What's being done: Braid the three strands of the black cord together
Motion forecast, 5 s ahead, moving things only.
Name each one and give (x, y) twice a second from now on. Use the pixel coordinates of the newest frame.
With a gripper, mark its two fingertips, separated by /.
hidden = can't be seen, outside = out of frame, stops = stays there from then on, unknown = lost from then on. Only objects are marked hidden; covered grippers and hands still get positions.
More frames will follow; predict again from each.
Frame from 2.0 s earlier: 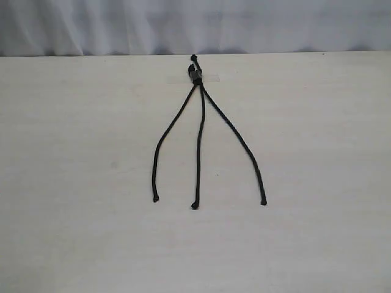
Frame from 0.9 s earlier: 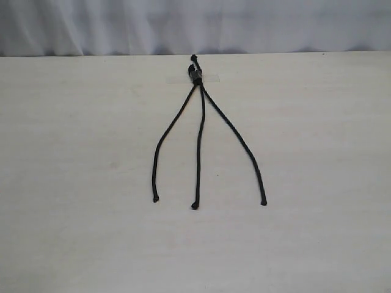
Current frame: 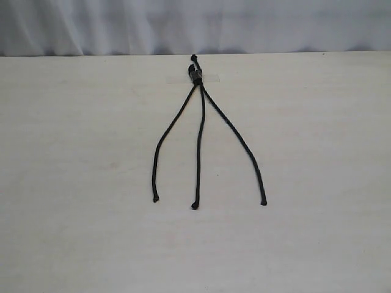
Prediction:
three-strand black cord: (202, 134) (202, 134) (202, 134) (202, 134) (201, 134) (198, 130) (189, 124) (186, 127) stops
robot's left gripper: outside (88, 14)/(88, 15) (144, 109)/(148, 110) (181, 148)/(199, 160) (184, 157)/(205, 170) (195, 162)/(196, 163) (137, 97)/(138, 97) (110, 129)/(111, 130) (100, 105)/(119, 112) (80, 4)/(81, 4) outside
robot's right gripper: outside (311, 42)/(314, 42) (289, 84)/(291, 84) (296, 84)/(298, 84) (296, 82)/(298, 82) (295, 82)/(298, 81) (295, 82)/(298, 81) (295, 81)/(298, 81) (295, 81)/(298, 81) (237, 96)/(242, 94) (148, 169)/(166, 155)

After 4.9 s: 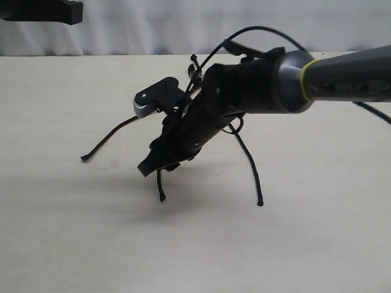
three-strand black cord: (185, 127) (185, 127) (188, 126) (200, 123) (207, 121) (207, 121) (207, 122) (207, 122) (197, 126) (195, 126) (192, 127)
robot's right gripper: (155, 163)/(173, 150) (147, 176)/(164, 164) (166, 174)/(168, 172) (269, 88)/(272, 87) (278, 135)/(281, 134) (286, 133)/(294, 130) (285, 124)/(294, 122) (251, 138)/(260, 136) (216, 162)/(223, 158) (204, 118)/(219, 111) (233, 117)/(257, 107)

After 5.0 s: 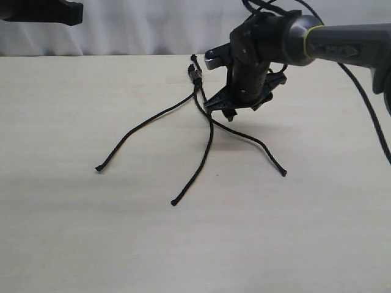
three-strand black cord: (192, 127) (192, 127) (198, 123) (203, 120) (204, 120) (206, 120) (207, 120) (207, 120) (207, 120) (207, 122) (198, 115)
robot's left gripper: outside outside outside outside outside outside outside (182, 116)/(195, 126) (203, 161)/(220, 177) (218, 175)/(219, 177) (174, 111)/(175, 112)
robot's right gripper: (229, 117)/(254, 107) (233, 141)/(248, 132) (252, 76)/(254, 75) (260, 102)/(262, 102) (264, 104)/(266, 104) (269, 106)/(293, 97) (288, 48)/(292, 47) (291, 56)/(293, 55) (320, 54)/(322, 54) stops

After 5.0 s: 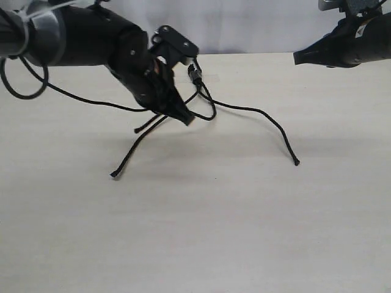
three-strand black cord: (198, 114) (192, 116) (199, 123) (202, 123) (204, 125) stops
robot's left gripper: (168, 109)/(169, 109) (131, 124)/(131, 125) (173, 165)/(174, 165) (158, 145)/(158, 146) (153, 150)/(157, 153) (143, 141)/(155, 150) (126, 36)/(126, 36) (85, 28)/(85, 28) (99, 91)/(108, 95) (132, 146)/(143, 154) (139, 153)/(150, 161)
robot's right gripper: (320, 54)/(322, 54) (319, 54)/(322, 54) (317, 57)/(319, 56) (316, 56)/(319, 56) (316, 56)/(318, 56) (313, 61)/(315, 61) (255, 99)/(257, 98) (200, 147)/(218, 138) (199, 166)/(219, 156) (219, 173)/(237, 160) (234, 164)/(254, 152)

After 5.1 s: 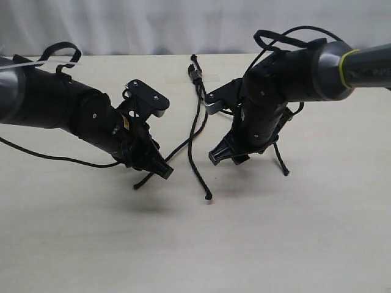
three-strand black cord: (205, 126) (203, 125) (200, 122) (199, 120) (200, 120) (204, 116) (208, 110) (201, 116) (196, 121) (199, 120) (200, 120)
robot's left gripper: (142, 154)/(153, 162) (150, 167)/(156, 172) (139, 147)/(140, 148) (132, 128)/(133, 128) (131, 129)/(132, 130) (129, 132)/(130, 133) (122, 133)/(123, 134) (121, 135)/(123, 136) (121, 135)/(123, 136) (121, 135)/(123, 136) (119, 143)/(121, 144)
robot's right gripper: (233, 161)/(253, 150) (233, 161)/(253, 150) (230, 164)/(238, 161) (196, 163)/(218, 154) (186, 182)/(205, 171) (219, 141)/(221, 139) (264, 88)/(266, 86) (261, 126)/(263, 124) (212, 149)/(213, 147) (259, 123)/(260, 122) (263, 137)/(265, 136)

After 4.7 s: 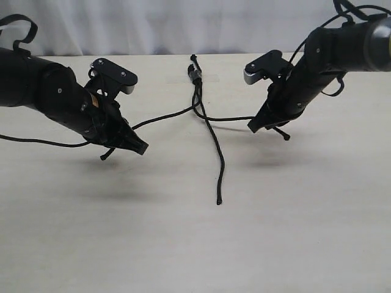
three-strand black cord: (200, 120) (200, 121) (200, 122) (200, 123) (201, 124) (201, 124) (201, 124) (201, 124) (201, 124) (207, 119) (208, 123)
robot's left gripper: (120, 138)/(122, 139) (115, 148)/(126, 154) (114, 126)/(129, 134) (117, 89)/(117, 89) (132, 98)/(133, 98) (132, 98)/(133, 98) (132, 98)/(132, 99) stops
robot's right gripper: (266, 124)/(267, 123) (263, 139)/(265, 138) (263, 139)/(265, 138) (262, 139)/(264, 138) (247, 118)/(269, 108) (237, 138)/(255, 126) (251, 129)/(253, 128) (255, 126)/(260, 121) (259, 141)/(262, 138) (266, 110)/(268, 109) (265, 128)/(269, 124)

